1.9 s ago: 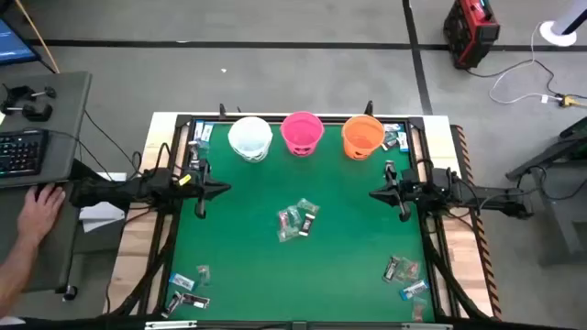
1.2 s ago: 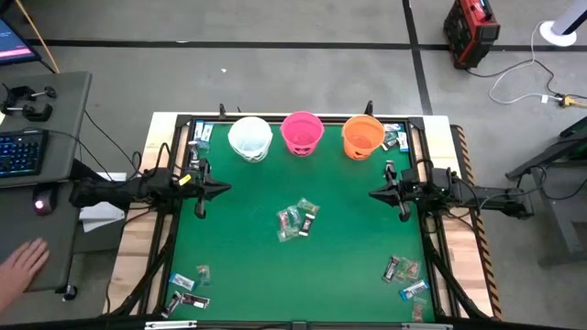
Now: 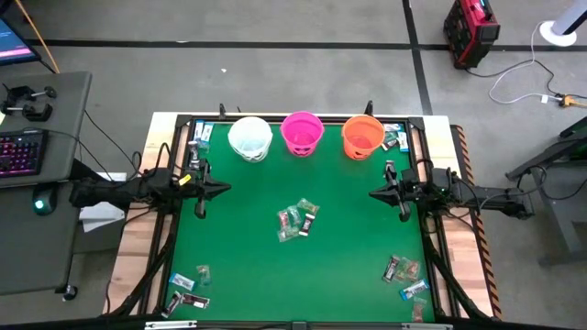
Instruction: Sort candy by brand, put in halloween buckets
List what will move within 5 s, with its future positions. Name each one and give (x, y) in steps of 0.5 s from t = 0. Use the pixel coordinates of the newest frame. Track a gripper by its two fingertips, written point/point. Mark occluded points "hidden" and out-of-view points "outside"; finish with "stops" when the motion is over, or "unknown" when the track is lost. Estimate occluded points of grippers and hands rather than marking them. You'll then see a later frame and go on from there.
robot's right gripper: (370, 194)/(370, 194) (370, 194)/(370, 194) (370, 194)/(370, 194) (370, 194)/(370, 194) (370, 194)/(370, 194) (370, 194)/(370, 194) (370, 194)/(370, 194) (400, 136)/(400, 136) (409, 118)/(409, 118) (399, 155)/(407, 153) (385, 179)/(403, 177)

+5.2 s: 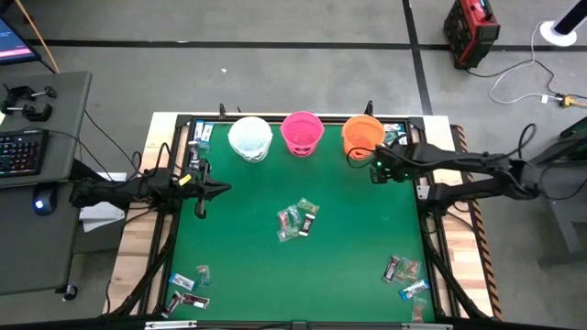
brown Hershey's chocolate bar: hidden hidden hidden hidden (312, 149) (299, 139) stops
brown Hershey's chocolate bar: (307, 225) (307, 225) (307, 225) (307, 225) (307, 225) (307, 225) (307, 225) (307, 225) (307, 225) (306, 207) (305, 173)
robot's left gripper: (231, 187)/(231, 188) (231, 187)/(231, 188) (231, 187)/(231, 188) (231, 187)/(231, 188) (231, 188)/(231, 188) (231, 187)/(231, 188) (231, 187)/(231, 187) (231, 187)/(231, 187) (231, 187)/(231, 188) (228, 185)/(228, 186) (222, 168)/(222, 168)
robot's right gripper: (382, 177)/(399, 175) (380, 176)/(396, 172) (382, 177)/(386, 176) (359, 193)/(359, 193) (307, 145)/(307, 145) (295, 136)/(304, 131) (318, 176)/(326, 168) (309, 222)/(323, 220) (303, 223)/(318, 223) (312, 225)/(314, 225) (313, 171)/(313, 171)

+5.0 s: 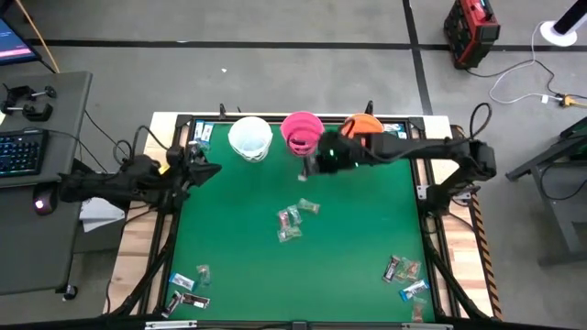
brown Hershey's chocolate bar: (305, 171) (301, 138) stops
brown Hershey's chocolate bar: (391, 269) (391, 269) (391, 269) (391, 269) (391, 269) (390, 268) (387, 264) (341, 207) (307, 153) (298, 136) (301, 139)
robot's left gripper: (223, 168)/(223, 168) (239, 152)/(239, 152) (252, 151)/(252, 152) (269, 164)/(272, 170) (266, 174)/(270, 182) (263, 188)/(267, 193) (262, 178)/(265, 183) (239, 139)/(238, 144) (241, 147)/(237, 153) (237, 140)/(233, 147) (234, 138)/(241, 146)
robot's right gripper: (312, 167)/(312, 167) (308, 126)/(309, 126) (306, 143)/(313, 140) (372, 239)/(380, 229) (390, 265)/(402, 261) (387, 263)/(400, 258) (393, 259)/(394, 258) (348, 198)/(348, 197) (308, 124)/(308, 124) (308, 121)/(310, 121) (305, 112)/(315, 109)

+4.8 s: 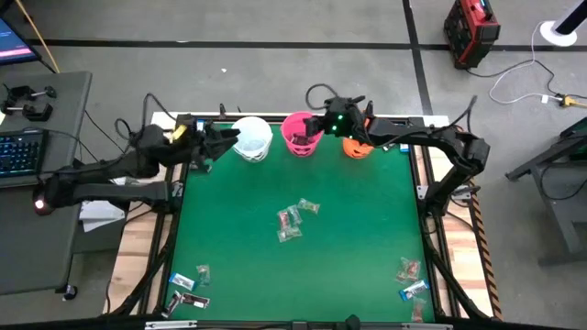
brown Hershey's chocolate bar: (206, 166) hidden hidden hidden hidden hidden hidden hidden (310, 139) stops
robot's left gripper: (242, 132)/(241, 139) (198, 151)/(207, 158) (203, 162)/(207, 172) (198, 163)/(200, 173) (198, 160)/(201, 170) (197, 168)/(198, 170) (212, 148)/(212, 149) (265, 139)/(265, 139) (305, 126)/(307, 128) (293, 135)/(300, 146) (235, 234)/(239, 246)
robot's right gripper: (303, 118)/(313, 117) (310, 109)/(319, 106) (310, 124)/(319, 120) (309, 128)/(318, 124) (310, 126)/(319, 123) (308, 129)/(318, 125) (307, 117)/(311, 114) (330, 103)/(332, 97) (328, 107)/(331, 102) (328, 108)/(332, 103) (327, 116)/(332, 110)

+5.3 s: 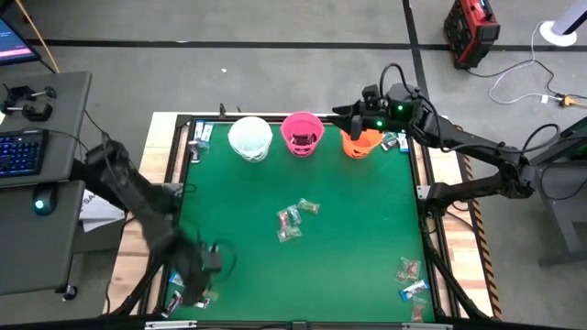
brown Hershey's chocolate bar: (195, 301) hidden hidden hidden hidden hidden (305, 139) stops
robot's left gripper: (204, 280)/(203, 296) (195, 295)/(194, 309) (200, 295)/(199, 301) (228, 259)/(228, 259) (290, 150)/(290, 150) (299, 124)/(300, 126) (292, 120)/(298, 129) (262, 114)/(268, 122) (248, 123)/(254, 130) stops
robot's right gripper: (327, 118)/(333, 111) (328, 119)/(335, 112) (329, 120)/(337, 113) (329, 120)/(337, 114) (329, 114)/(336, 109) (324, 114)/(329, 108) (336, 98)/(346, 96) (385, 99)/(398, 108) (391, 114)/(400, 125) (395, 125)/(407, 135) (388, 133)/(393, 147)

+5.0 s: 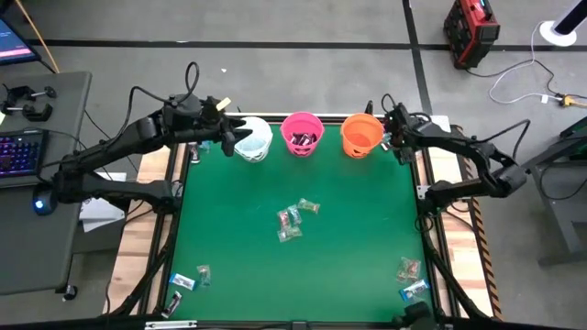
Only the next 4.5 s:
brown Hershey's chocolate bar: (390, 144) (390, 144) (390, 144) (391, 145) hidden hidden hidden (301, 136) stops
robot's left gripper: (246, 122)/(252, 130) (241, 115)/(248, 121) (238, 112)/(246, 119) (238, 112)/(245, 120) (237, 109)/(245, 117) (237, 106)/(245, 115) (244, 100)/(251, 109) (237, 109)/(244, 118) (215, 121)/(225, 125) (198, 131)/(209, 130)
robot's right gripper: (388, 133)/(393, 147) (394, 137)/(399, 150) (391, 139)/(394, 151) (394, 148)/(394, 150) (401, 125)/(401, 125) (377, 94)/(377, 94) (313, 113)/(313, 113) (301, 120)/(303, 119) (296, 109)/(307, 107) (299, 107)/(310, 104)

